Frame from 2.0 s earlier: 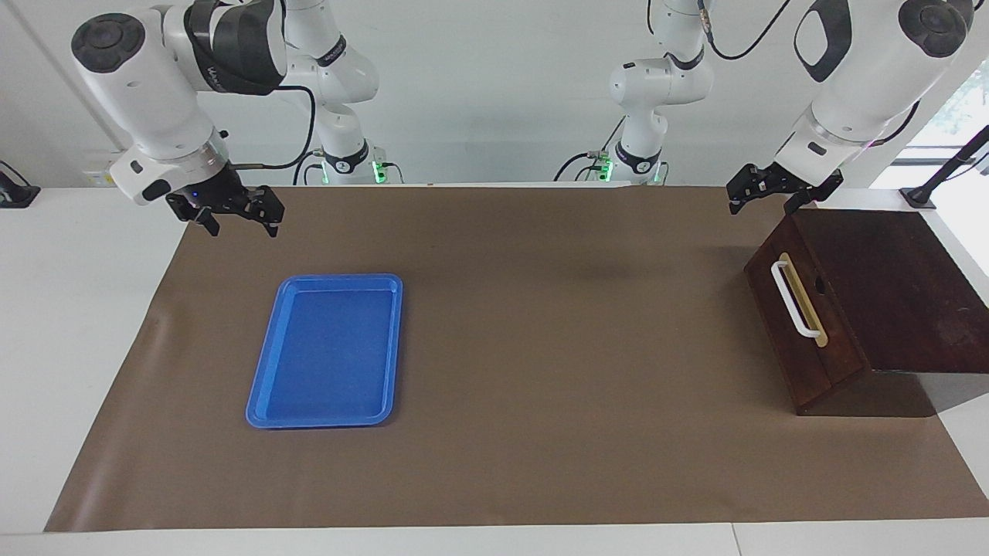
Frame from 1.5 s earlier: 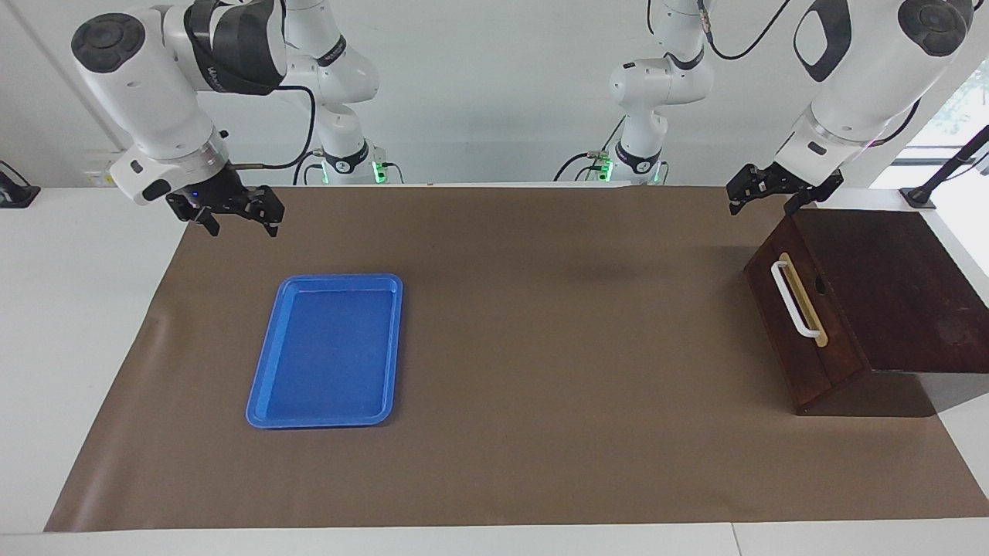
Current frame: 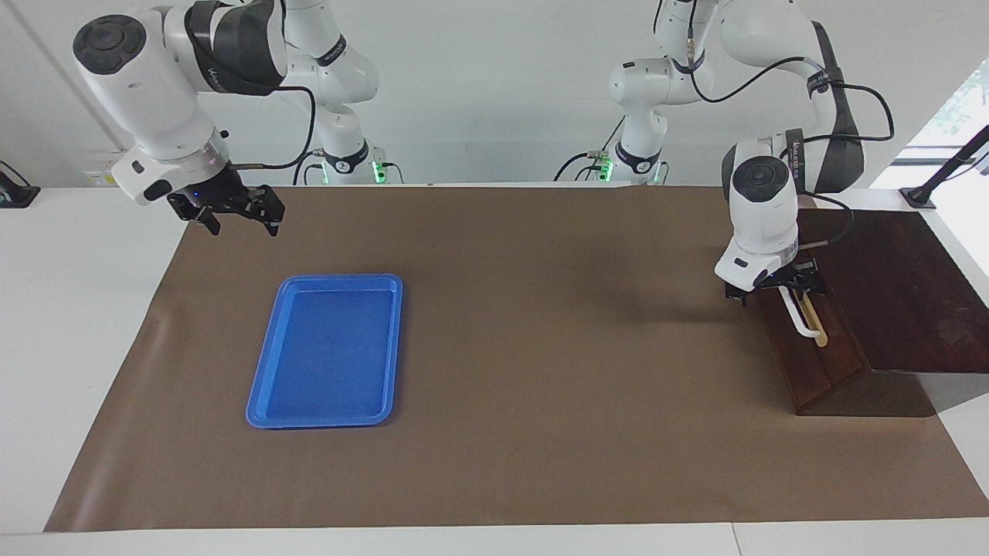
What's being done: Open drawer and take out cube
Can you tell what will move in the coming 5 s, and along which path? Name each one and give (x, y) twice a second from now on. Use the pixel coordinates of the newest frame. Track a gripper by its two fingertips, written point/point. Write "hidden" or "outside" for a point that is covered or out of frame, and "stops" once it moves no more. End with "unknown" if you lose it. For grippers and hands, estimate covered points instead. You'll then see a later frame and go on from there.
wooden drawer with white handle: (859, 306) (859, 306) (859, 306) (859, 306) (858, 306) (843, 305) (801, 304) (781, 304) stops
yellow cube: hidden hidden hidden hidden hidden hidden (783, 284) (763, 284) stops
robot's left gripper: (747, 303)/(799, 297) (742, 306)/(793, 300) (727, 314)/(776, 309) (743, 315)/(794, 307) (749, 318)/(800, 311) (736, 321)/(786, 316) (681, 321)/(729, 314) (664, 319)/(710, 311) (675, 312)/(724, 301) (716, 290)/(763, 270) (793, 290)/(805, 251)
robot's right gripper: (219, 231)/(273, 232) (218, 228)/(272, 229) (218, 234)/(267, 246) (270, 233)/(292, 264) (336, 245)/(339, 286) (386, 256)/(385, 300) (418, 258)/(421, 301) (418, 259)/(421, 301) (418, 258)/(423, 300) (415, 261)/(420, 303) (424, 269)/(424, 311)

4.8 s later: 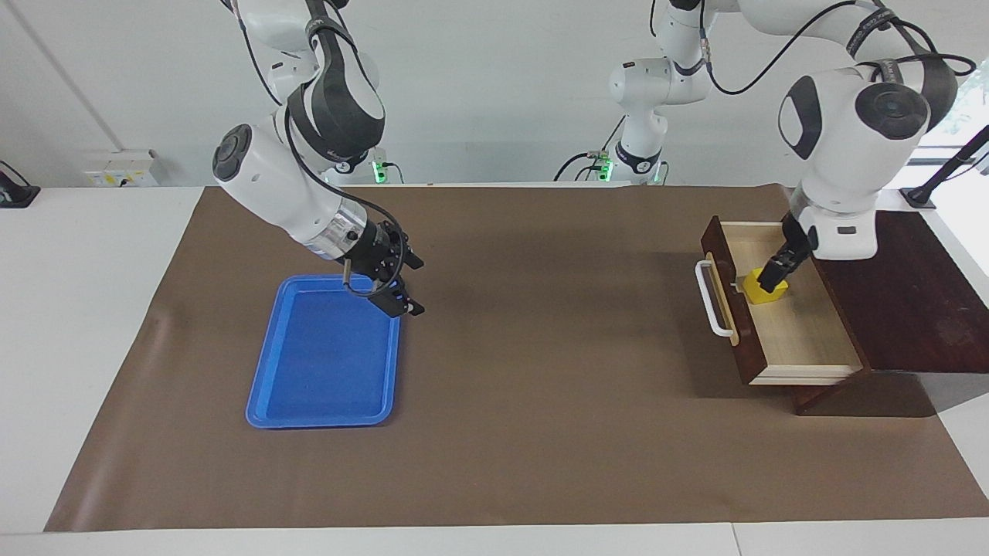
yellow cube: (765, 284) (765, 284) (765, 284) (765, 284) (762, 281) (765, 268) (642, 254) (560, 262) (528, 262) (510, 265) (508, 279)
robot's left gripper: (774, 288)/(803, 256) (788, 301)/(781, 261) (804, 290)/(785, 252) (789, 297)/(765, 261) (778, 293)/(763, 273) (787, 280)/(769, 258) (656, 267)/(642, 244) (562, 280)/(551, 259) (525, 273)/(517, 252) (527, 276)/(517, 255) (524, 296)/(514, 275)
robot's right gripper: (420, 269)/(420, 311) (438, 263)/(440, 304) (452, 260)/(460, 301) (452, 261)/(459, 302) (447, 261)/(455, 303) (425, 263)/(432, 305) (413, 262)/(423, 303) (456, 254)/(466, 296) (472, 262)/(484, 302) (476, 260)/(489, 300) (479, 250)/(493, 289)

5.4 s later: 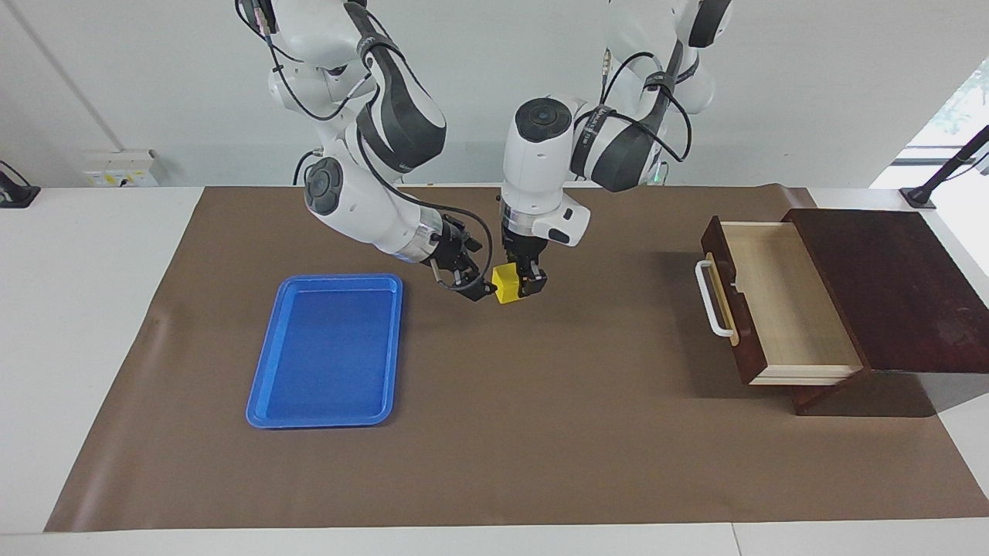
yellow cube: (507, 283) (508, 282) (509, 280) (510, 280) (511, 279) (512, 279) (512, 280) (511, 281) (482, 296) (371, 326) (331, 334)
robot's left gripper: (524, 296)/(513, 274) (525, 295)/(514, 273) (527, 293)/(517, 272) (527, 293)/(517, 271) (528, 293)/(517, 271) (528, 292)/(518, 271) (528, 292)/(518, 271) (551, 296)/(530, 259) (611, 304)/(591, 265) (699, 320)/(683, 279) (720, 321)/(711, 279)
robot's right gripper: (479, 253)/(492, 292) (490, 252)/(504, 290) (494, 258)/(508, 296) (495, 262)/(509, 300) (501, 261)/(516, 296) (506, 270)/(515, 292) (506, 270)/(515, 292) (504, 273)/(512, 295) (475, 288)/(480, 312) (367, 317)/(365, 343) (327, 325)/(322, 349)

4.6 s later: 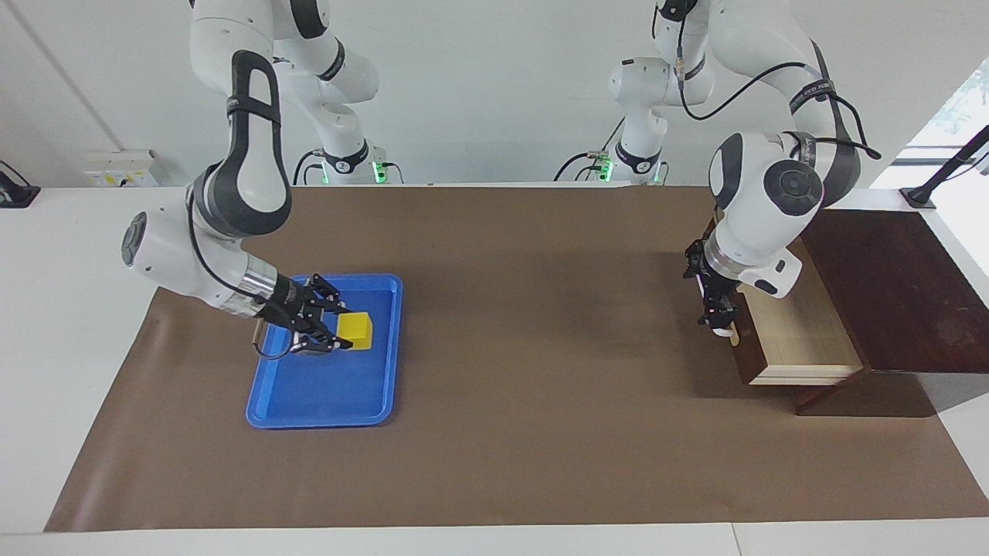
wooden drawer with white handle: (783, 304) (783, 304) (822, 305) (850, 306) (859, 306) stops
yellow cube: (354, 330) (328, 335) stops
robot's left gripper: (704, 322)/(689, 280) (727, 320)/(718, 279) (757, 320)/(747, 278) (808, 317)/(795, 276) (809, 315)/(797, 275) (809, 277)/(815, 238) (766, 229)/(799, 204) (727, 220)/(773, 213) (714, 214)/(763, 213) (723, 210)/(773, 210) (722, 209)/(773, 210)
robot's right gripper: (355, 320)/(352, 345) (328, 325)/(324, 348) (331, 324)/(327, 346) (334, 322)/(330, 344) (327, 316)/(321, 347) (303, 281)/(299, 319) (266, 238)/(282, 266) (221, 218)/(265, 227) (219, 221)/(271, 222) (222, 216)/(276, 216) (226, 220)/(281, 219)

